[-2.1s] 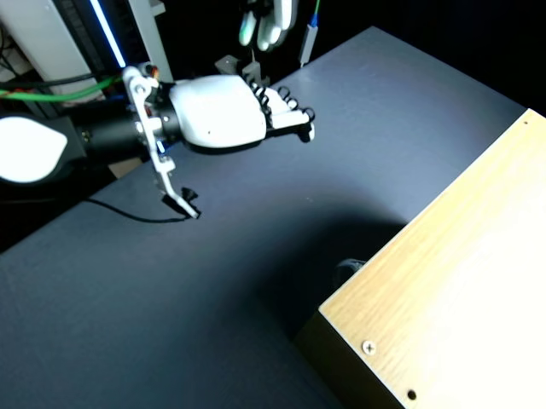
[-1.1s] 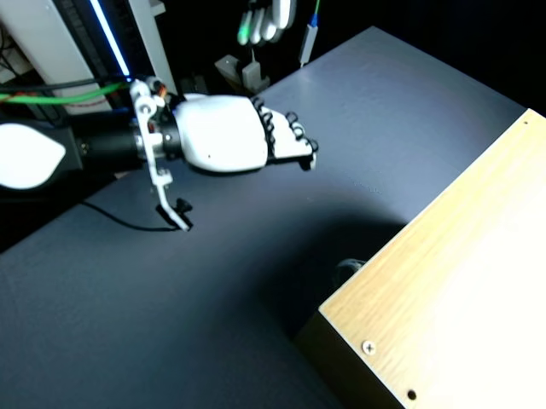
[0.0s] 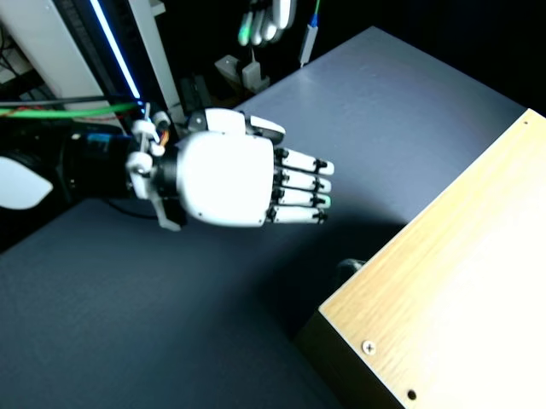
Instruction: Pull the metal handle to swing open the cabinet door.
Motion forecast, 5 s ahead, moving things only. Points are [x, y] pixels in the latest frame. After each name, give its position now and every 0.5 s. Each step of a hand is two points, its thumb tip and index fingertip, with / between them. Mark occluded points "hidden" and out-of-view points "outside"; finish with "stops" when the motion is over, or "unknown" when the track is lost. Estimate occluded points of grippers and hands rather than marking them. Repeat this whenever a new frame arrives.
brown cabinet door with metal handle: [381, 245] [381, 245] [381, 245] [381, 245] [381, 245] [381, 245] [381, 245] [378, 242] [373, 232] [369, 226] [366, 220]
left robot hand: [284, 134]/[333, 169] [298, 148]/[343, 191] [305, 173]/[346, 222] [300, 211]/[337, 262] [298, 237]/[334, 288] [306, 234]/[340, 284] [313, 232]/[347, 280] [314, 223]/[345, 273] [304, 206]/[331, 261] [296, 198]/[325, 251] [289, 188]/[317, 243]

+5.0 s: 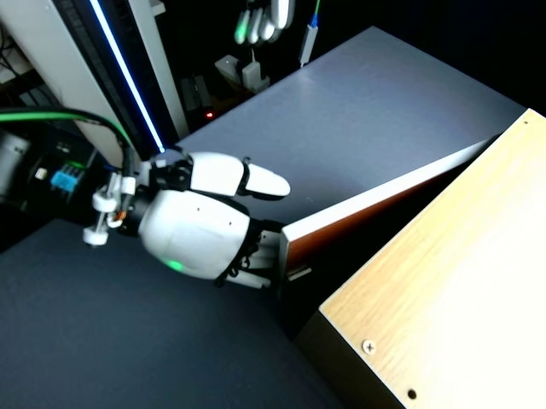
brown cabinet door with metal handle: [366, 220] [366, 220] [365, 218] [364, 216] [363, 215] [363, 215] [363, 215] [363, 215] [363, 215] [362, 209] [360, 203]
left robot hand: [289, 188]/[317, 243] [285, 190]/[313, 244] [282, 187]/[310, 239] [277, 183]/[306, 233] [267, 185]/[298, 234] [249, 194]/[282, 244] [231, 212]/[265, 261] [211, 240]/[244, 291] [226, 260]/[260, 317] [237, 235]/[278, 290] [249, 210]/[296, 263]

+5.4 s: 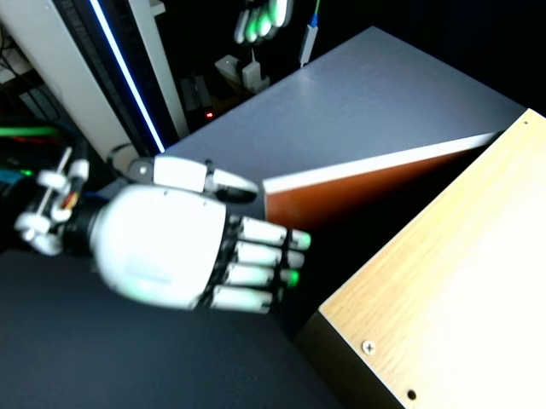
brown cabinet door with metal handle: [359, 198] [357, 179] [358, 163] [361, 149] [372, 135] [375, 131] [379, 129] [383, 126] [388, 123] [391, 121] [392, 120]
left robot hand: [258, 190]/[310, 241] [253, 160]/[308, 202] [248, 137]/[303, 168] [242, 118]/[293, 136] [242, 92]/[290, 96] [254, 87]/[295, 87] [269, 89]/[308, 89] [284, 90]/[320, 92] [297, 92]/[332, 95] [307, 95]/[342, 99] [310, 99]/[347, 102]

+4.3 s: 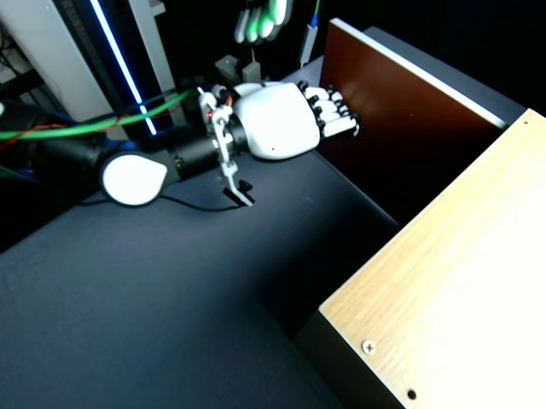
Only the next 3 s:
left robot hand: [305, 94]/[340, 97] [309, 97]/[345, 101] [311, 100]/[349, 104] [314, 101]/[357, 105] [312, 95]/[365, 99] [291, 74]/[345, 75] [286, 73]/[337, 74]

